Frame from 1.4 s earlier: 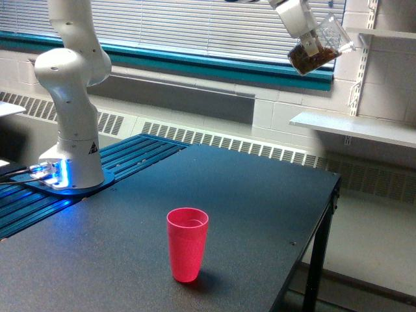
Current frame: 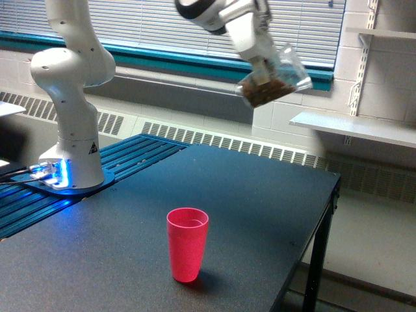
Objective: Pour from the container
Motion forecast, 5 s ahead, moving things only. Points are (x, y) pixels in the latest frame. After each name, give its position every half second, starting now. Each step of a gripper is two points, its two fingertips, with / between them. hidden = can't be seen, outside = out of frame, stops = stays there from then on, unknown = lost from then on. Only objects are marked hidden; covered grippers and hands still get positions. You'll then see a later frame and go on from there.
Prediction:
clear glass beaker: (274, 78) (231, 99) (188, 120) (162, 137) (152, 154) (149, 162) (153, 166) (157, 169) (161, 171) stops
brown almonds: (266, 91) (221, 110) (176, 129) (150, 143) (141, 157) (139, 165) (146, 170) (151, 172) (156, 176) (159, 178) (160, 180)
white robot gripper: (263, 83)/(276, 77) (216, 102)/(235, 98) (169, 122)/(194, 120) (141, 139)/(169, 138) (131, 154)/(159, 154) (128, 162)/(157, 164) (133, 164)/(161, 168) (138, 166)/(165, 170) (142, 167)/(169, 173) stops

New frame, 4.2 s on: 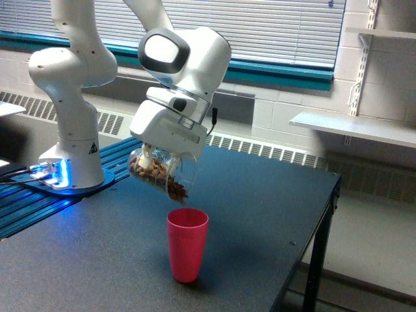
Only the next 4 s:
clear glass beaker: (162, 172) (162, 172) (161, 172) (161, 170) (161, 170) (160, 169) (159, 167) (158, 165) (159, 164)
brown almonds: (158, 177) (159, 179) (160, 180) (160, 179) (160, 181) (162, 185) (165, 189) (166, 192) hidden
white robot gripper: (144, 167)/(171, 174) (143, 166)/(170, 173) (142, 165)/(169, 173) (143, 163)/(169, 172) (144, 163)/(169, 172) (143, 161)/(167, 170) (142, 159)/(165, 169) (142, 157)/(164, 167) (142, 154)/(162, 165)

